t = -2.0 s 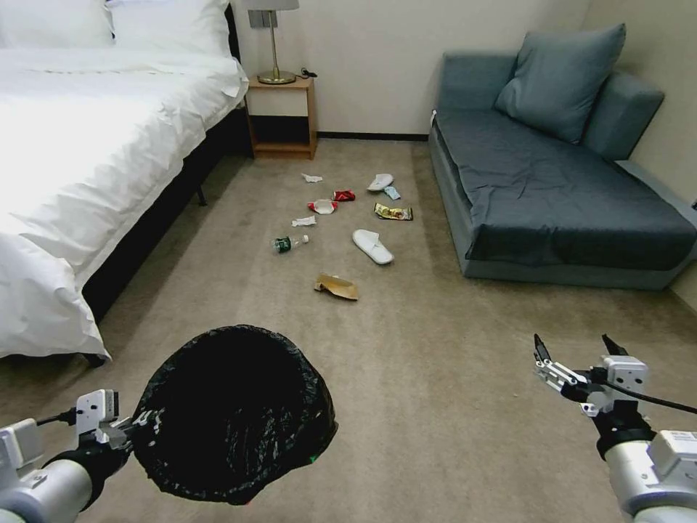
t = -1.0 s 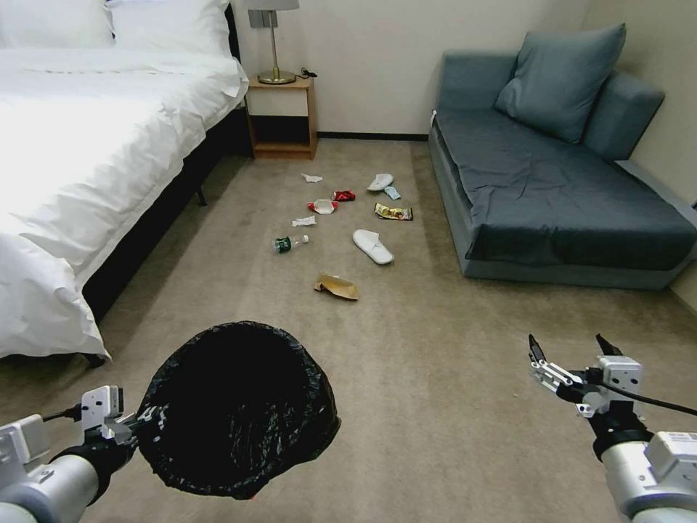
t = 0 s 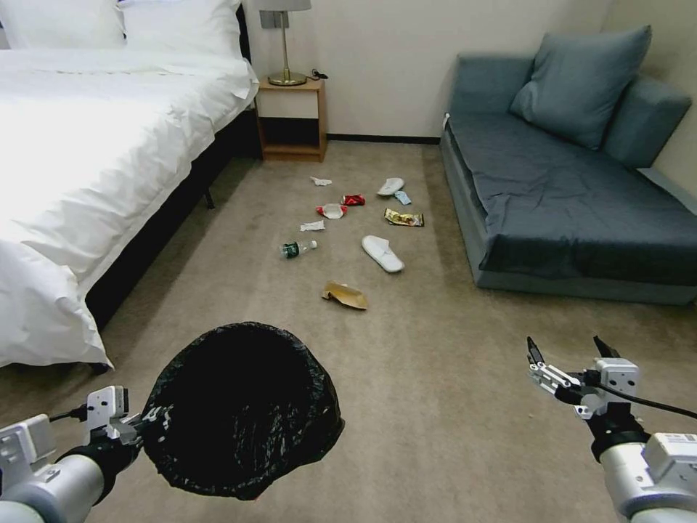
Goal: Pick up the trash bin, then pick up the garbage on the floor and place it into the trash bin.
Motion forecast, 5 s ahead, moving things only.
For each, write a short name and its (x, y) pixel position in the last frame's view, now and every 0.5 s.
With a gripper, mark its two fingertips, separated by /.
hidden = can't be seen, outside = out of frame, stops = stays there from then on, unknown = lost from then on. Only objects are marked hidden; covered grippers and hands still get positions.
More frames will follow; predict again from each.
trash bin with black liner: (242, 410) (242, 410) (245, 409) (246, 408) (247, 407) (248, 404) (249, 401) (251, 398) (253, 381) stops
brown paper bag: (344, 295) (352, 304) (355, 316) (371, 334) (388, 352) (398, 373) (406, 396) (415, 418) stops
white slipper: (382, 254) (390, 260) (395, 270) (415, 285) (435, 300) (449, 317) (461, 335) (473, 353) stops
clear plastic bottle with green label: (297, 248) (304, 254) (306, 263) (322, 273) (338, 283) (346, 297) (352, 311) (358, 325) stops
robot's left gripper: (176, 402)/(178, 402) (177, 402)/(178, 401) (179, 401)/(181, 400) (181, 400)/(182, 400) (182, 399)/(183, 398) (183, 399)/(184, 399) (186, 400)/(188, 400) (186, 389)/(187, 389) (188, 370)/(189, 369) (188, 370)/(189, 369) (194, 369)/(195, 368)
robot's right gripper: (597, 342)/(530, 340) (594, 343)/(527, 342) (591, 345)/(526, 343) (591, 346)/(526, 344) (590, 346)/(525, 344) (589, 346)/(525, 345) (587, 348)/(523, 346) (580, 350)/(518, 350) (554, 332)/(502, 341) (535, 335)/(495, 347) (518, 358)/(486, 373)

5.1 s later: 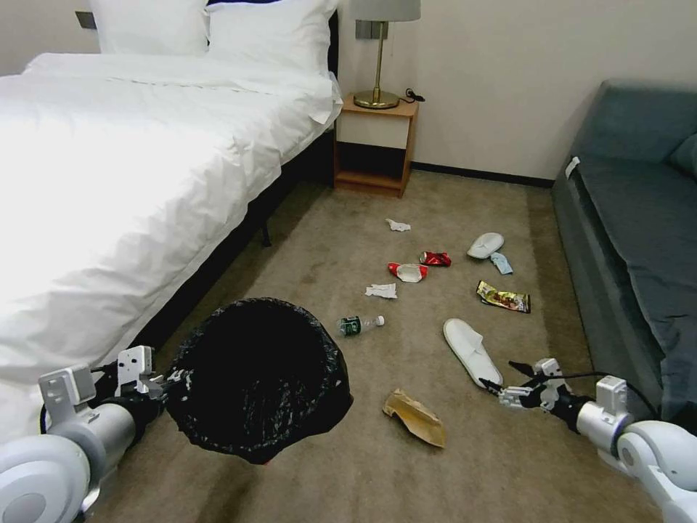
trash bin with black liner: (259, 379) (261, 384) (262, 385) (263, 386) (264, 387) (266, 388) (267, 388) (265, 387) (269, 389) (272, 391) (276, 392)
brown paper bag: (415, 418) (415, 418) (415, 418) (415, 418) (414, 418) (412, 418) (416, 415) (438, 380) (455, 349) (437, 312) (418, 275)
robot's left gripper: (194, 369)/(196, 368) (196, 371)/(198, 371) (198, 374)/(199, 373) (199, 374)/(201, 374) (200, 376)/(202, 375) (202, 376)/(204, 375) (203, 376)/(205, 375) (202, 375)/(204, 374) (207, 377)/(208, 377) (212, 376)/(214, 376) (219, 375)/(221, 374)
robot's right gripper: (515, 362)/(484, 377) (489, 378)/(462, 394) (462, 382)/(438, 398) (445, 404)/(422, 420) (440, 416)/(417, 431) (431, 419)/(419, 427) (429, 422)/(429, 422) (447, 390)/(447, 390) (467, 356)/(467, 356) (464, 307)/(464, 307) (441, 285)/(441, 285)

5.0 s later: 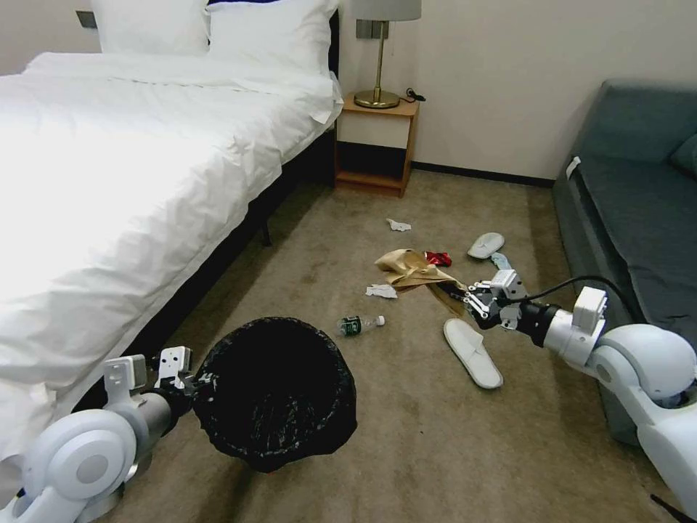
trash bin with black liner: (276, 392) (292, 392) (308, 382) (321, 384) (326, 380) (328, 379) (325, 378) (311, 375) (303, 377) stops
brown paper bag: (418, 275) (384, 291) (352, 309) (334, 318) (327, 347) (323, 365) (313, 403) (307, 402) (301, 403) stops
white slipper: (473, 353) (473, 353) (473, 353) (473, 353) (473, 353) (473, 353) (473, 353) (473, 353) (473, 353) (473, 353) (477, 367)
robot's left gripper: (219, 375)/(221, 374) (237, 373)/(238, 373) (256, 360)/(258, 360) (267, 360)/(269, 360) (273, 358)/(274, 358) (274, 358)/(276, 358) (273, 357)/(274, 357) (259, 355)/(260, 355) (246, 358)/(247, 358) (242, 360)/(243, 360) (239, 360)/(241, 360)
robot's right gripper: (441, 285)/(441, 285) (414, 287)/(414, 287) (377, 302)/(377, 302) (355, 301)/(355, 302) (344, 331)/(344, 331) (341, 338)/(348, 357) (346, 306)/(353, 354) (433, 253)/(400, 300) (502, 272)/(454, 297) (520, 314)/(470, 322) (525, 308)/(475, 314)

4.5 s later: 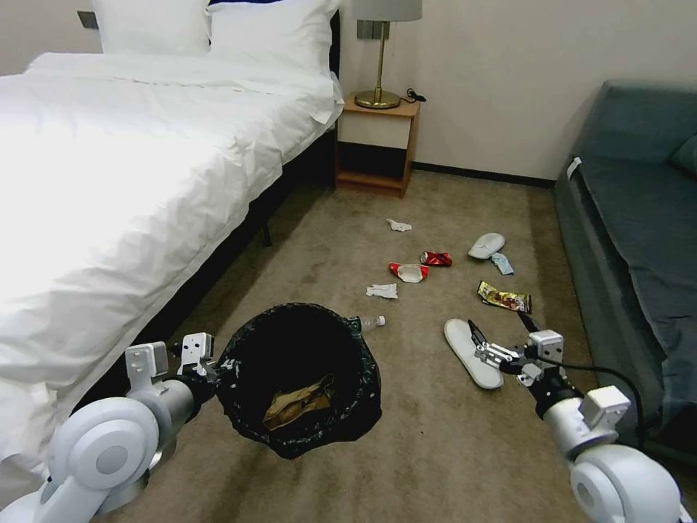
trash bin with black liner: (300, 379) (299, 379) (298, 378) (297, 373) (289, 361) (277, 344) (288, 350) (292, 354) stops
brown paper bag: (300, 404) (298, 404) (297, 402) (297, 398) (289, 387) (279, 370) (290, 377) (296, 380) stops
white slipper: (473, 353) (477, 367) (484, 386) (492, 410) (493, 423) (492, 425) (492, 425) (492, 425) (492, 426) (499, 415) (511, 396)
clear plastic bottle with green label: (358, 325) (358, 337) (359, 353) (360, 374) (357, 386) stops
robot's left gripper: (242, 360)/(243, 360) (239, 360)/(241, 360) (240, 360)/(241, 359) (240, 355)/(241, 355) (232, 347)/(234, 347) (214, 332)/(216, 331) (228, 338)/(229, 337) (233, 341)/(234, 341) stops
robot's right gripper: (520, 314)/(470, 322) (525, 308)/(475, 314) (525, 311)/(476, 317) (528, 315)/(479, 319) (535, 334)/(489, 336) (540, 373)/(503, 374) (527, 397)/(496, 398) (502, 400)/(473, 401) (493, 404)/(470, 403) (491, 405)/(483, 404) (495, 401)/(495, 401)

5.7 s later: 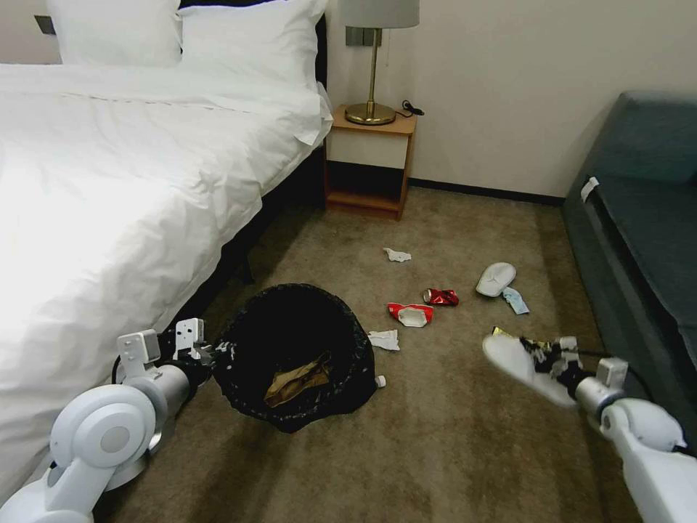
trash bin with black liner: (295, 356) (304, 363) (330, 365) (340, 365) (345, 365) (348, 364) (353, 362) (355, 359) (342, 348) (318, 321) (295, 323)
brown paper bag: (298, 381) (307, 389) (328, 392) (333, 392) (337, 390) (339, 388) hidden hidden hidden hidden hidden
white slipper: (528, 370) (497, 298) (410, 266) (378, 297) (390, 316) (374, 324) (366, 348) (358, 369) (346, 367) (324, 340) (302, 341)
robot's left gripper: (238, 342)/(239, 342) (247, 350)/(249, 350) (274, 342)/(275, 342) (288, 343)/(289, 343) (294, 342)/(295, 342) (298, 339)/(299, 339) (304, 337)/(305, 337) (307, 337)/(308, 337) (285, 326)/(286, 325) (265, 299)/(266, 299) (238, 307)/(240, 307)
robot's right gripper: (523, 346)/(522, 346) (501, 263)/(501, 263) (416, 212)/(416, 212) (362, 260)/(362, 260) (364, 293)/(364, 293) (341, 315)/(341, 315) (342, 328)/(342, 329) (337, 303)/(338, 328) (404, 222)/(372, 258) (473, 277)/(442, 299) (499, 290)/(460, 301)

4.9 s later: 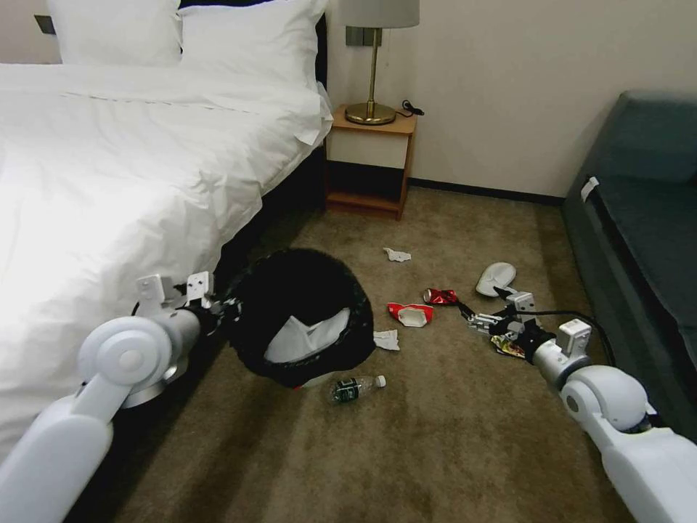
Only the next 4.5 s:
trash bin with black liner: (302, 318) (286, 321) (283, 320) (288, 320) (286, 317) (287, 316) (288, 316) stops
white slipper: (307, 337) (292, 339) (290, 339) (293, 341) (292, 337) (293, 336) (295, 337) stops
clear plastic bottle with green label: (356, 388) (356, 388) (356, 394) (351, 422) (350, 428) stops
robot's left gripper: (247, 301)/(248, 300) (228, 307)/(229, 306) (225, 303)/(226, 302) (230, 306)/(232, 306) (226, 303)/(228, 302) (227, 305)/(229, 304) (228, 303)/(230, 302) stops
robot's right gripper: (493, 290)/(456, 304) (527, 313)/(482, 316) (522, 324)/(477, 327) (512, 327)/(469, 333) (477, 348)/(449, 372) (432, 360)/(420, 391) (374, 367)/(370, 401) (357, 392)/(359, 428) (351, 403)/(354, 439) (351, 409)/(354, 445)

